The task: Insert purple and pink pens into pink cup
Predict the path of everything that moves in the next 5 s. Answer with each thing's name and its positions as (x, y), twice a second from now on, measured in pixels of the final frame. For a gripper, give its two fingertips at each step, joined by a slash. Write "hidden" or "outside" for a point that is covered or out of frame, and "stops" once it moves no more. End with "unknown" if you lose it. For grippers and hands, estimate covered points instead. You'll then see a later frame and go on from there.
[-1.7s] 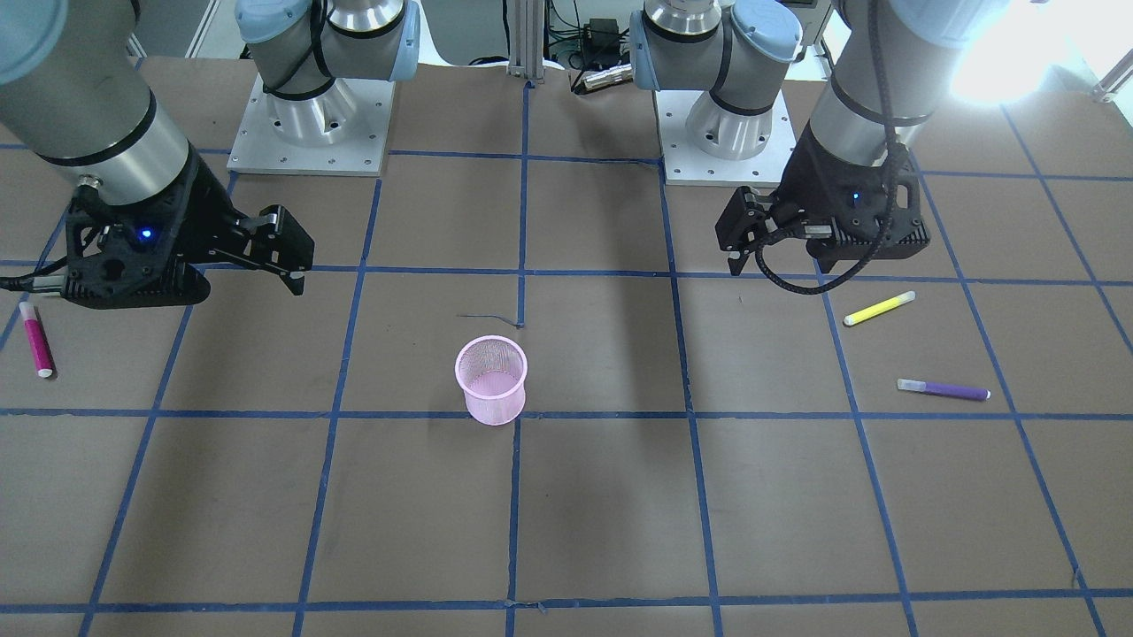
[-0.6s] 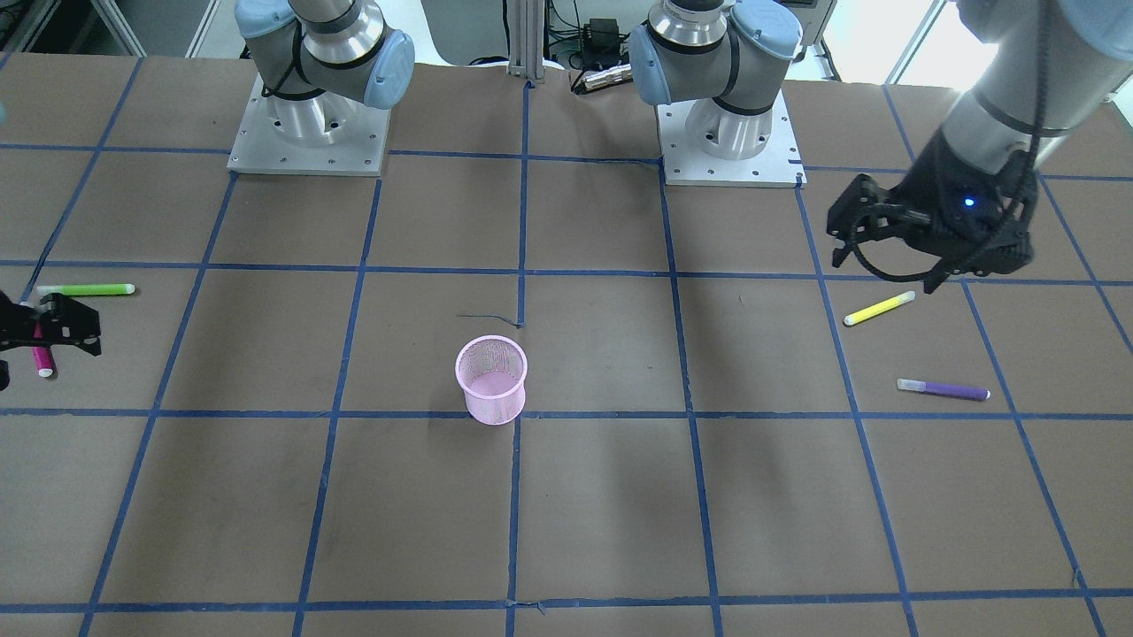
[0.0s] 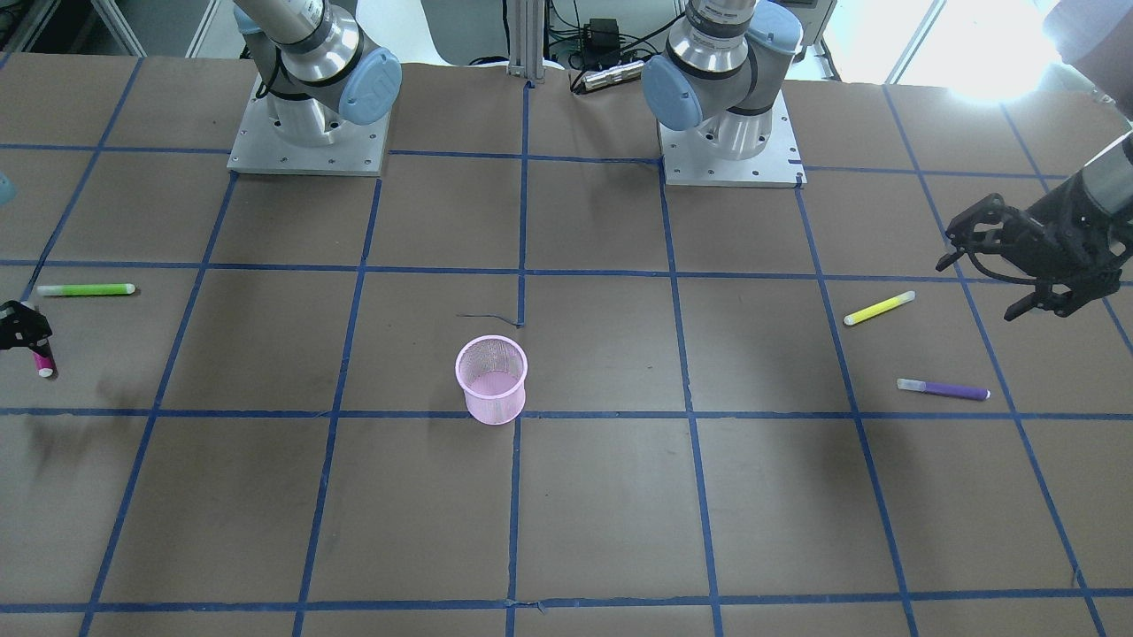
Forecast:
pink pen: (37, 340) (31, 342) (26, 345) (18, 355) (22, 393) (220, 395) (348, 370) (474, 344) (507, 348) (508, 362) (504, 370)
purple pen: (944, 389) (944, 389) (944, 389) (944, 389) (944, 389) (944, 391) (959, 388) (975, 385) (952, 362) (916, 332) (859, 314)
robot's left gripper: (1003, 314)/(940, 269) (1014, 358)/(971, 303) (1011, 405)/(980, 349) (993, 423)/(967, 374) (979, 419)/(953, 374) (964, 412)/(951, 388) (965, 404)/(960, 394) (992, 386)/(989, 381) (989, 350)/(984, 345) (934, 311)/(929, 308) (855, 278)/(851, 277)
robot's right gripper: (42, 353)/outside (61, 348)/outside (54, 357)/(15, 375) (21, 369)/(8, 375) (36, 408)/(19, 415) (245, 413)/(229, 422) (446, 375)/(432, 382) (517, 350)/(503, 356) (527, 358)/(513, 364) (528, 371)/(515, 377) (519, 364)/(507, 369)

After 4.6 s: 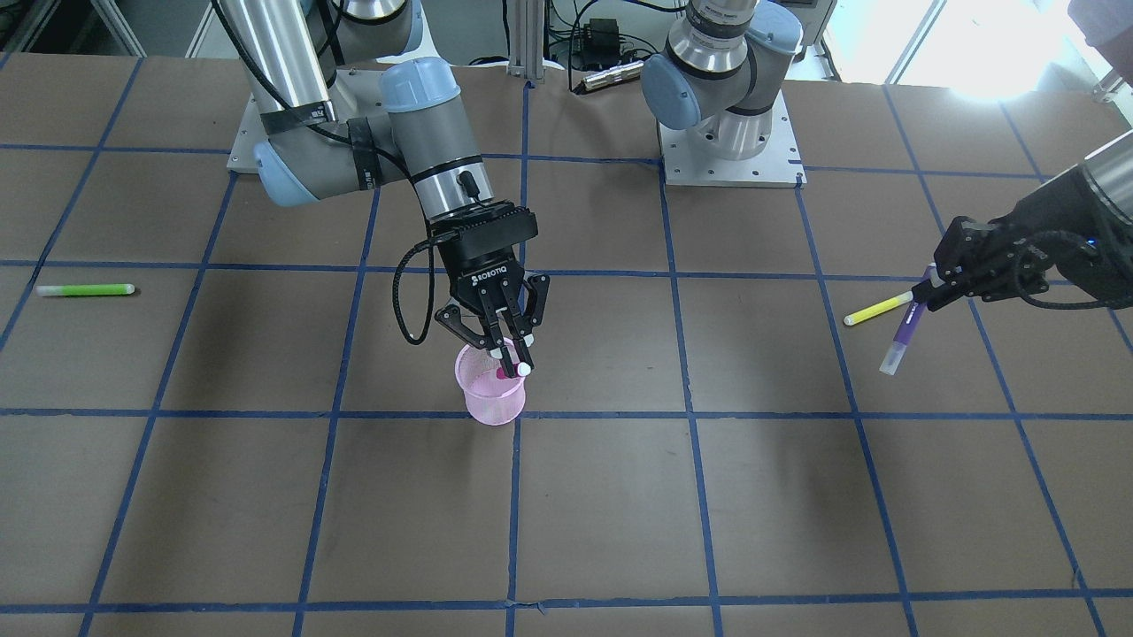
pink pen: (508, 364) (503, 371) (499, 377) stops
purple pen: (908, 326) (846, 311) (784, 296) (721, 281) (654, 284) (586, 288) (534, 303) (511, 327) (507, 340) (504, 352) (501, 361)
robot's left gripper: (920, 303)/(915, 300) (831, 274)/(827, 273) (761, 265)/(757, 264) (726, 262)/(721, 263) (651, 252)/(646, 253) (571, 250)/(567, 252) (543, 298)/(540, 301) (511, 311)/(508, 314) (508, 311)/(502, 317) (534, 297)/(498, 325) (617, 306)/(567, 326)
robot's right gripper: (525, 369)/(513, 375) (517, 363)/(505, 368) (514, 361)/(501, 367) (513, 358)/(464, 378) (471, 365)/(398, 388) (396, 363)/(311, 383) (356, 306)/(268, 322) (340, 290)/(251, 304) stops

